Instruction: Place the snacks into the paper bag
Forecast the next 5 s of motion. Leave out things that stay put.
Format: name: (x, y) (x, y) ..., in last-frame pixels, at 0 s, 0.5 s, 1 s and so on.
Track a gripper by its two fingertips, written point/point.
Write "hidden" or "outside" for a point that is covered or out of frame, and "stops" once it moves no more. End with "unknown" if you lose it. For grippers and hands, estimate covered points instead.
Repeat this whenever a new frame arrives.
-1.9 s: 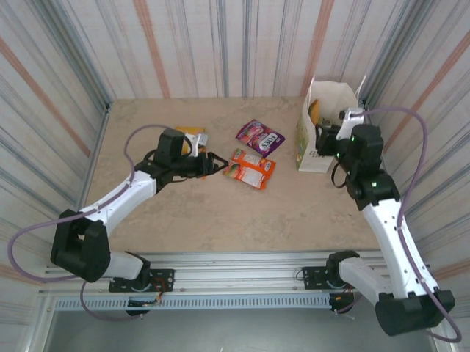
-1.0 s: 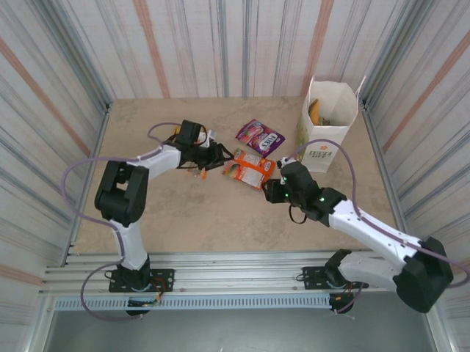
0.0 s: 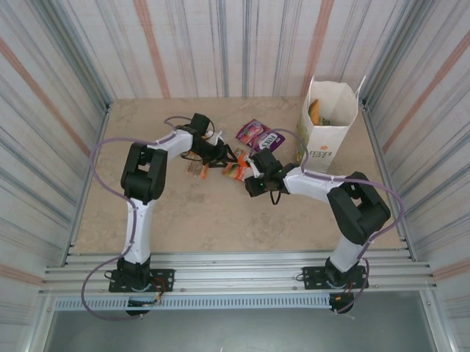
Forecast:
orange snack packet: (250, 169) (250, 169) (250, 169) (249, 169) (249, 168) (249, 161) (255, 165) (257, 174) (258, 177) (258, 179) (267, 167)
robot's left gripper: (228, 166)/(237, 161) (232, 168)/(240, 163) (237, 169)/(242, 165) (238, 168)/(240, 167) (237, 168)/(238, 167) (239, 158)/(239, 158) (242, 163)/(243, 164) (242, 171)/(242, 173) (242, 174)/(242, 176) (241, 173)/(242, 174) (237, 158)/(243, 175)
robot's right gripper: (247, 188)/(260, 182) (245, 189)/(257, 183) (246, 189)/(257, 183) (245, 183)/(258, 177) (251, 174)/(263, 167) (268, 162)/(280, 158) (272, 160)/(284, 154) (265, 171)/(274, 160) (258, 183)/(261, 173) (258, 179)/(260, 176) (265, 174)/(266, 172)

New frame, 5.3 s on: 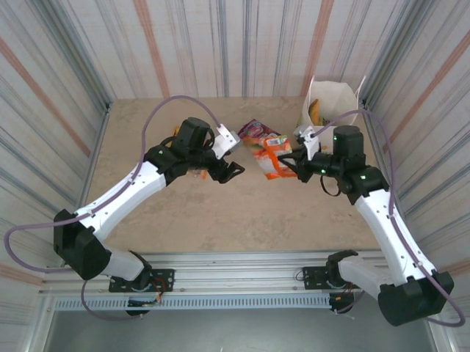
orange snack packet: (275, 157) (301, 132) (330, 106) (341, 96) (338, 105) (334, 113) (331, 117) (328, 121) stops
robot's left gripper: (230, 153)/(242, 170) (220, 144)/(237, 155) (221, 142)/(238, 152) (223, 145)/(239, 155) (222, 146)/(238, 156) (222, 147)/(237, 157) (222, 147)/(237, 157) (223, 147)/(239, 154) (223, 136)/(236, 133) (229, 138)/(240, 134) (233, 137)/(243, 131)
robot's right gripper: (279, 158)/(281, 156) (328, 96)/(332, 95) (346, 85)/(350, 85) (341, 95)/(344, 95) (336, 107)/(340, 107) (331, 114)/(334, 115) (324, 107)/(334, 109) (322, 105)/(333, 107) (304, 141)/(314, 142) (286, 151)/(295, 151) (281, 148)/(290, 148)

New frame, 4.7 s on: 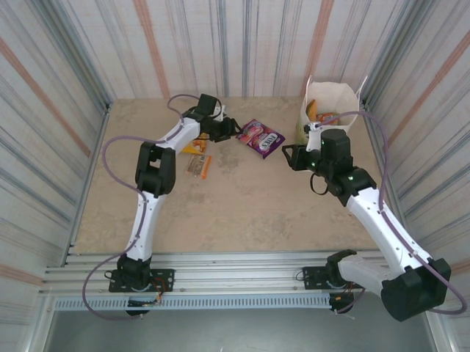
purple snack packet: (260, 138) (260, 138) (259, 135) (257, 132) (254, 134) (252, 150) (253, 162) (258, 169) (274, 157) (295, 132) (326, 100)
robot's left gripper: (230, 137)/(241, 132) (236, 136)/(245, 131) (249, 139)/(254, 137) (249, 136)/(249, 136) (251, 130)/(252, 130) (246, 149)/(246, 149) (235, 159)/(235, 160) (241, 163)/(241, 164) (242, 157)/(242, 157) (237, 130)/(244, 152) (214, 119)/(232, 133)
robot's right gripper: (283, 149)/(292, 148) (281, 147)/(290, 146) (282, 147)/(292, 146) (290, 145)/(300, 143) (292, 148)/(303, 145) (282, 159)/(293, 152) (274, 165)/(283, 150) (266, 175)/(267, 163) (266, 172)/(266, 167) (281, 158)/(282, 155) (326, 102)/(329, 101)

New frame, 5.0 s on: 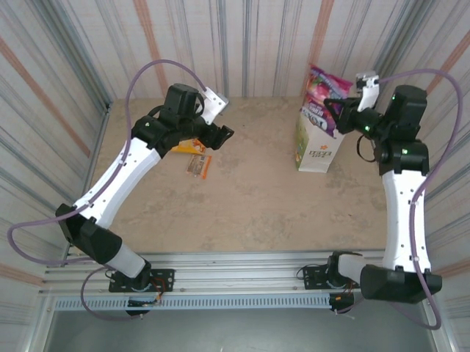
purple snack packet: (326, 100) (347, 78) (338, 92) (335, 107) (332, 116) (328, 117) (323, 117) stops
robot's left gripper: (214, 119)/(232, 133) (213, 122)/(230, 134) (210, 125)/(227, 135) (213, 129)/(228, 138) (215, 127)/(230, 136) (216, 128)/(231, 137) (216, 128)/(231, 137) (214, 128)/(229, 135) (196, 147)/(210, 146) (175, 154)/(185, 147) (168, 148)/(177, 140)
robot's right gripper: (325, 102)/(328, 101) (346, 77)/(350, 78) (336, 90)/(340, 90) (336, 111)/(340, 112) (326, 114)/(337, 114) (322, 111)/(330, 112) (312, 113)/(319, 114) (319, 93)/(332, 95) (296, 129)/(309, 129) (250, 155)/(261, 152) (224, 156)/(236, 154)

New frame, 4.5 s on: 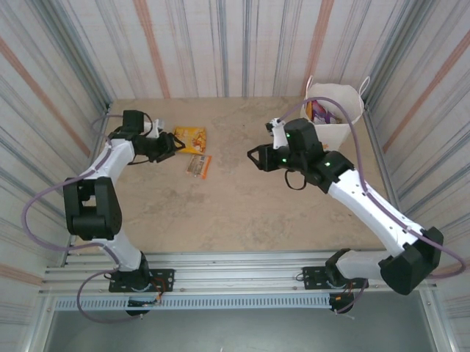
yellow snack packet: (187, 140) (186, 139) (185, 138) (184, 136) (186, 138) (188, 139) (190, 139) (191, 135) (193, 105) (221, 117) (234, 119)
robot's left gripper: (175, 153)/(184, 147) (168, 148)/(177, 140) (168, 146)/(176, 138) (168, 146)/(176, 138) (162, 135)/(172, 127) (166, 147)/(175, 140) (173, 146)/(180, 139) (180, 140)/(181, 139) (179, 110)/(179, 110) (203, 122)/(203, 122) (215, 123)/(215, 123)
robot's right gripper: (249, 155)/(261, 152) (224, 156)/(235, 154) (213, 150)/(224, 148) (214, 148)/(224, 147) (214, 148)/(224, 147) (214, 148)/(224, 147) (215, 148)/(224, 147) (219, 146)/(229, 145) (231, 141)/(242, 140) (251, 129)/(260, 130) (248, 120)/(252, 121)

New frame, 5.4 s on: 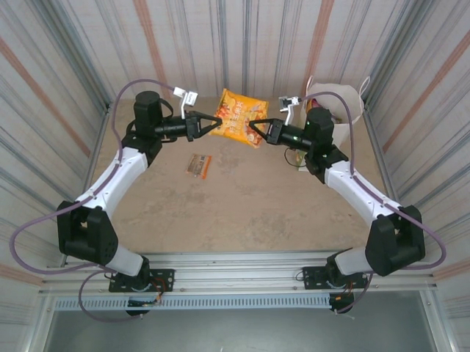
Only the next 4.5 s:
yellow snack packet: (239, 118) (318, 89) (348, 86) (343, 96) (339, 103) (336, 110) (335, 114) (330, 114) stops
robot's left gripper: (220, 121)/(220, 122) (214, 118)/(220, 121) (210, 121)/(218, 123) (209, 126)/(218, 128) (208, 128)/(217, 129) (208, 128)/(216, 129) (205, 130)/(214, 131) (199, 133)/(208, 133) (195, 141)/(204, 139) (189, 153)/(199, 150)
robot's right gripper: (251, 124)/(251, 124) (311, 95)/(311, 95) (364, 89)/(364, 89) (348, 98)/(348, 98) (343, 103)/(343, 103) (327, 117)/(339, 115) (335, 100)/(345, 102) (331, 105)/(337, 106) (318, 108)/(325, 110) (314, 110)/(325, 110)

